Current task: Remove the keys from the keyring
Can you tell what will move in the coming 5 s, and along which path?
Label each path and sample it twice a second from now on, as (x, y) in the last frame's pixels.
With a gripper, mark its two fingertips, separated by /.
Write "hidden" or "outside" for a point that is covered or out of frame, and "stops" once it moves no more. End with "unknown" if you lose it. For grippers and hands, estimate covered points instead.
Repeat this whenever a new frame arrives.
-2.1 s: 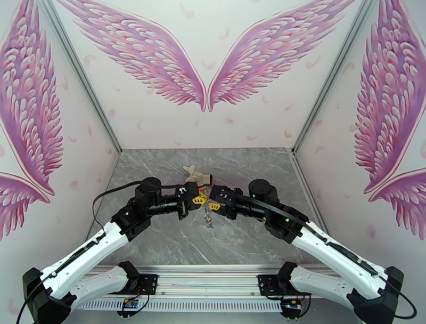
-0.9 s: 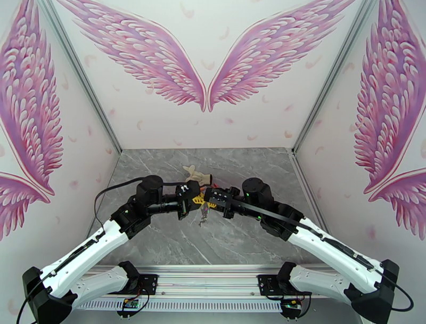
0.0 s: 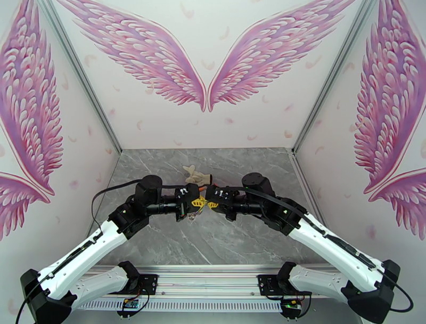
metal keyring holder plate with rings: (199, 207) (206, 210) (203, 207) (207, 209) (209, 206) (209, 201) stops
small silver key: (191, 217) (207, 228) (200, 221) (212, 228) (213, 224) (211, 220) (208, 210) (217, 217) (212, 215) (208, 218) (219, 209)
left gripper: (206, 203)/(205, 201) (205, 201)/(204, 199) (204, 199)/(204, 197) (205, 197)/(204, 195) (206, 194)/(205, 191) (206, 191)/(206, 188) (203, 198)/(200, 189) (208, 203)/(206, 191) (208, 198)/(206, 188) (211, 196)/(209, 189) (211, 194)/(210, 191)
right gripper: (206, 203)/(206, 201) (208, 202)/(208, 200) (209, 199)/(209, 197) (209, 197)/(209, 195) (209, 194)/(209, 192) (209, 190)/(209, 188) (212, 187)/(212, 185) stops

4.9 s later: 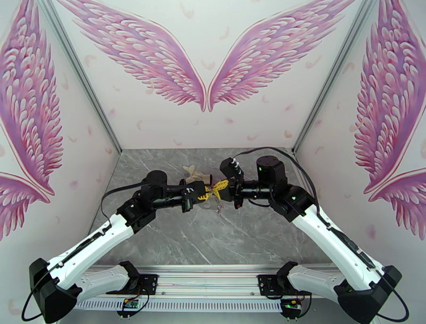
metal keyring holder plate with rings: (209, 201) (209, 200) (210, 200) (209, 199) (209, 198) (209, 196) (208, 197) (207, 197) (208, 205) (208, 213) (210, 214)
small silver key: (220, 209) (219, 208) (217, 208) (215, 207) (213, 206) (215, 207) (215, 207) (216, 206) (217, 216) (213, 224) (213, 225)
right gripper: (212, 190)/(212, 188) (213, 191)/(213, 189) (215, 191)/(215, 189) (214, 192)/(214, 189) (213, 196)/(214, 189) (212, 200)/(213, 187) (211, 196)/(211, 191) (210, 192)/(210, 190) (210, 196)/(210, 194) (210, 199)/(210, 197) (210, 199)/(210, 197)

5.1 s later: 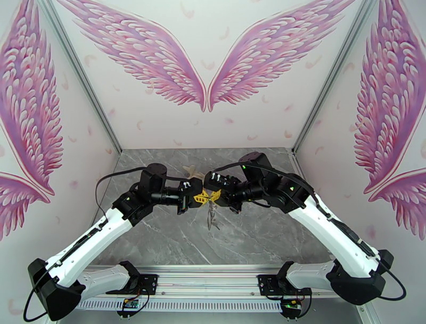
metal keyring holder plate with rings: (211, 214) (210, 214) (209, 211) (203, 202) (191, 190) (185, 192) (182, 193) (182, 188) (181, 180) (181, 177) (183, 176)
small silver key: (216, 225) (212, 224) (208, 215) (217, 204) (225, 209) (218, 219) (215, 221) stops
left gripper: (209, 199)/(208, 197) (208, 198)/(207, 196) (207, 194)/(206, 193) (201, 186)/(200, 185) (188, 180)/(187, 179) (180, 182)/(179, 180) (178, 182)/(177, 181) (177, 178)/(176, 176) (175, 168)/(174, 166) (175, 163)/(174, 161) (180, 158)/(180, 156)
right gripper: (210, 199)/(210, 197) (210, 198)/(210, 196) (211, 198)/(211, 196) (217, 200)/(217, 198) (225, 206)/(226, 204) (219, 216)/(219, 214) (217, 217)/(217, 214) (212, 217)/(214, 210) (199, 214)/(205, 203) (191, 210)/(197, 199) (188, 206)/(190, 195)

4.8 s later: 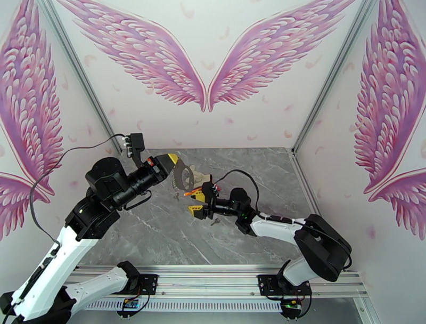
metal keyring holder plate with rings: (182, 176) (185, 176) (188, 175) (189, 175) (189, 175) (190, 175) (187, 178) (185, 181) (190, 185) (207, 192) (201, 193)
left gripper: (178, 158)/(178, 156) (184, 158)/(183, 156) (186, 158)/(185, 156) (186, 157)/(185, 155) (186, 155)/(186, 153) (187, 155)/(186, 153) (181, 160)/(181, 158) (176, 164)/(175, 162) (171, 175)/(170, 172) (169, 193)/(166, 188) (171, 191)/(162, 186)
right gripper: (188, 207)/(191, 196) (186, 204)/(189, 194) (185, 203)/(186, 194) (186, 198)/(192, 187) (184, 195)/(193, 183) (184, 194)/(194, 181) (188, 193)/(194, 184) (192, 191)/(195, 187) (197, 190)/(199, 188) (205, 187)/(206, 185) (205, 188)/(206, 186)

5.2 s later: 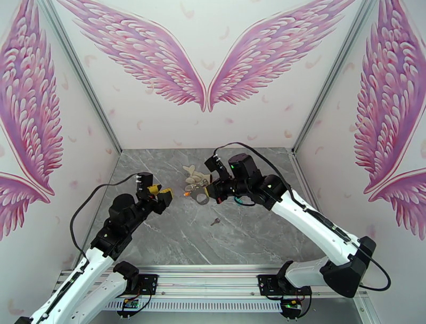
metal keyring holder plate with rings: (199, 193) (208, 200) (214, 204) (205, 203) (205, 206) (206, 209) (207, 206) (208, 204) (210, 201) (207, 205) (205, 209)
left gripper: (171, 190)/(161, 185) (185, 196)/(177, 188) (197, 201)/(191, 191) (206, 201)/(202, 192) (206, 198)/(204, 193) stops
right gripper: (204, 189)/(206, 187) (204, 190)/(205, 188) (203, 192)/(205, 190) (206, 198)/(207, 196) (207, 199)/(208, 197) (208, 199)/(209, 197) (207, 198)/(208, 196) stops

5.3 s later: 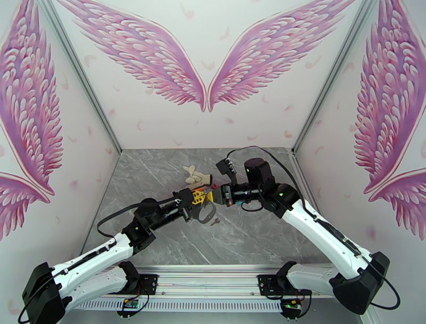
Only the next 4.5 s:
metal keyring holder plate with rings: (204, 211) (203, 211) (204, 211) (204, 211) (207, 211) (209, 210) (212, 211) stops
left gripper: (206, 195)/(204, 193) (206, 195)/(204, 193) (206, 195)/(205, 193) (206, 195)/(205, 193) (208, 197)/(207, 194) (210, 199)/(208, 193) (214, 196)/(213, 194) stops

